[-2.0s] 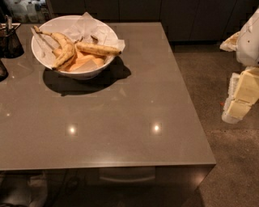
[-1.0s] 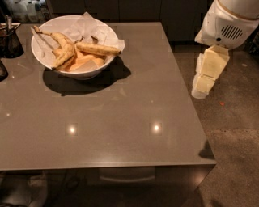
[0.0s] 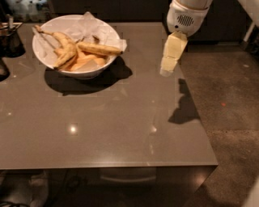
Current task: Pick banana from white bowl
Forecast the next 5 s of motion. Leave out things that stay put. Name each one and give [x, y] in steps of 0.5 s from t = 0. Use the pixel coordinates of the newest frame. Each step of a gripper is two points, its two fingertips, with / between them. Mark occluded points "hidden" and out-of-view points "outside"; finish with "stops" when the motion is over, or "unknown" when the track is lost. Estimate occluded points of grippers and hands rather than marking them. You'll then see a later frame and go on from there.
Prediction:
robot gripper: [166, 75]/[165, 68] [160, 71]/[160, 65] [148, 60]/[148, 54] [132, 52]/[132, 46] [125, 49]/[125, 43] [116, 45]/[116, 40] [112, 44]/[113, 38] [101, 47]/[102, 40] [93, 49]/[95, 42] [91, 50]/[93, 43] [90, 52]/[92, 44]

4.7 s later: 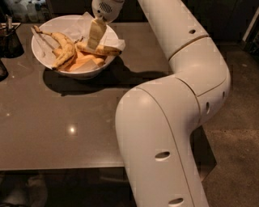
straight spotted banana: [98, 49] [98, 49] [98, 49] [98, 49] [98, 49] [98, 48] [97, 45] [97, 35] [97, 23] [95, 30] [93, 33]
robot gripper: [91, 51]/[93, 43] [90, 53]/[93, 44] [91, 55]/[94, 45] [92, 57]/[95, 46] [93, 59]/[96, 48] [95, 57]/[97, 47] [94, 52]/[96, 45] [94, 43]/[96, 36] [96, 33]/[98, 25] [92, 40]/[95, 32] [91, 43]/[93, 35]

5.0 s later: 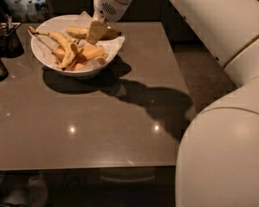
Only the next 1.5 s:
straight spotted banana: [93, 33] [94, 31] [94, 35] [95, 44]
robot gripper: [91, 43]/[93, 35] [92, 42]/[94, 34] [92, 46]/[94, 38] [92, 56]/[94, 47]

